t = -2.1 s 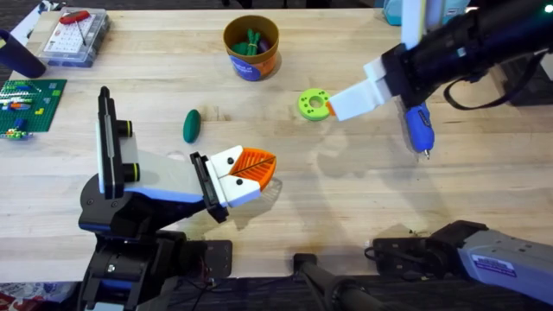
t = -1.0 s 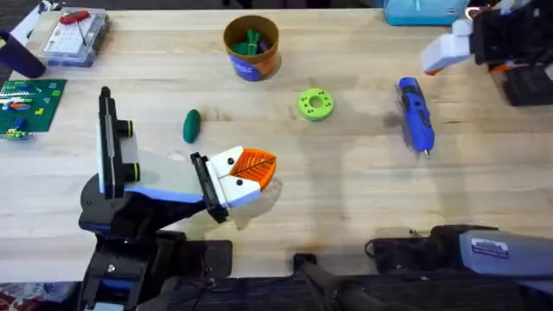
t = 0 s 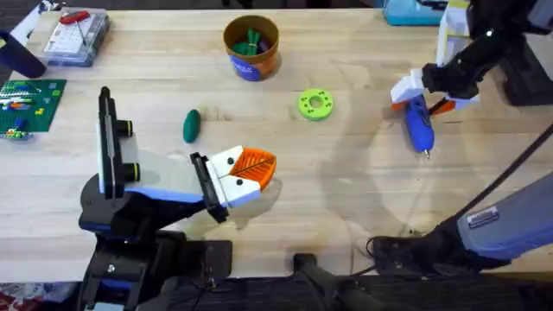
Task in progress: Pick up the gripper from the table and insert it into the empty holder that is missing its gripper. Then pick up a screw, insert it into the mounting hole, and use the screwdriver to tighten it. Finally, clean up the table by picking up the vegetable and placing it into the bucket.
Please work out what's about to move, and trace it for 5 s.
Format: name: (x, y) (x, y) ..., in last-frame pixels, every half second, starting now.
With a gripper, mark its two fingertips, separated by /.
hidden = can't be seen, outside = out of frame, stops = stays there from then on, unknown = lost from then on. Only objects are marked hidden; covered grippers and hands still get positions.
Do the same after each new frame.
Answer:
blue electric screwdriver: (417, 117) (417, 117) (417, 117) (417, 117) (416, 118) (421, 101) (444, 29) hidden hidden (278, 3) (244, 14)

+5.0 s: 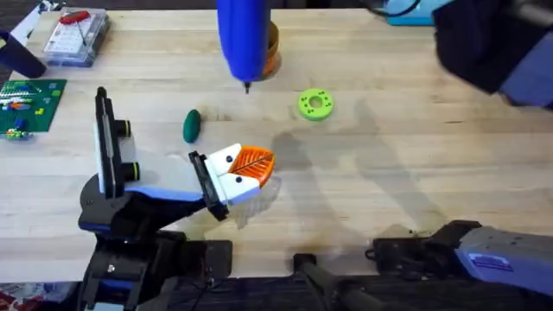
blue electric screwdriver: (244, 14) (234, 43) (228, 54) (222, 60) (222, 60) (215, 67) (209, 71) (202, 75) (203, 80) (203, 82) (200, 86)
right gripper: outside (209, 7)/(216, 0) (200, 17)/(208, 0) (194, 24)/(201, 0) (194, 27)/(201, 0) (185, 37)/(195, 6) (179, 52)/(190, 14) (175, 71)/(186, 22) (181, 83)/(190, 33) (182, 88)/(190, 37) (179, 93)/(187, 44)

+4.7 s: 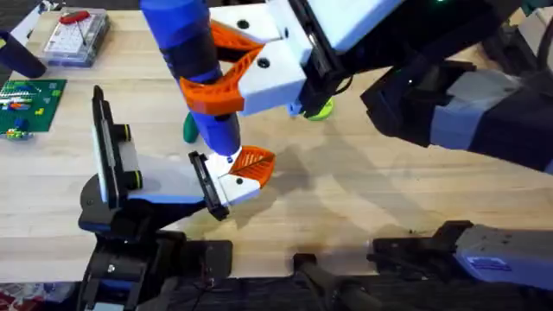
blue electric screwdriver: (202, 83) (198, 87) (196, 89) (194, 92) (196, 89) (201, 83) (203, 80) (201, 83) (200, 85) stops
right gripper: (181, 89)/(189, 38) (178, 95)/(185, 48) (177, 99)/(183, 51) (175, 104)/(181, 55) (177, 100)/(183, 52) (180, 92)/(187, 43) (182, 88)/(189, 39) (180, 92)/(187, 43) (180, 95)/(186, 47) (181, 98)/(186, 50) (180, 99)/(185, 52)

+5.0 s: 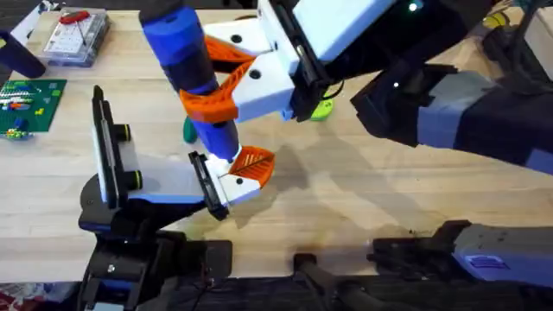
blue electric screwdriver: (199, 88) (197, 90) (198, 91) (199, 92) (198, 93) (198, 93) (194, 88) (200, 38) (279, 28) (354, 41) (385, 66)
right gripper: (180, 99)/(185, 52) (178, 102)/(183, 54) (179, 103)/(184, 55) (179, 104)/(184, 57) (179, 105)/(183, 58) (179, 105)/(183, 58) (175, 100)/(180, 52) outside outside (356, 54)/(370, 23) (360, 74)/(370, 48)

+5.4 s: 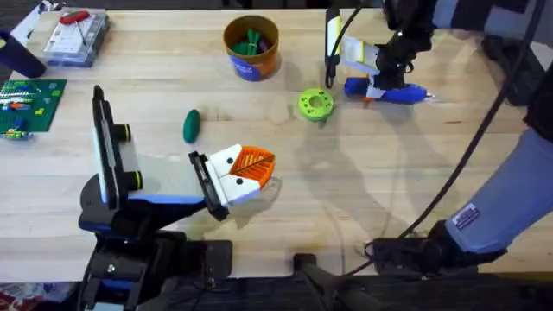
left gripper: (274, 152)/(276, 155) (263, 136)/(280, 161) (248, 118)/(275, 159) (216, 96)/(235, 122) (184, 74)/(195, 86) (177, 71)/(187, 80) (177, 71)/(187, 81) (172, 76)/(200, 86) (164, 81)/(207, 90) (156, 84)/(204, 90) (151, 88)/(200, 93)
right gripper: (365, 100)/(371, 81) (373, 72)/(381, 53) (382, 53)/(392, 36) (393, 74)/(407, 59) (404, 94)/(423, 83) (406, 98)/(426, 87) (406, 98)/(426, 88) (406, 102)/(437, 93) (405, 102)/(448, 95) stops

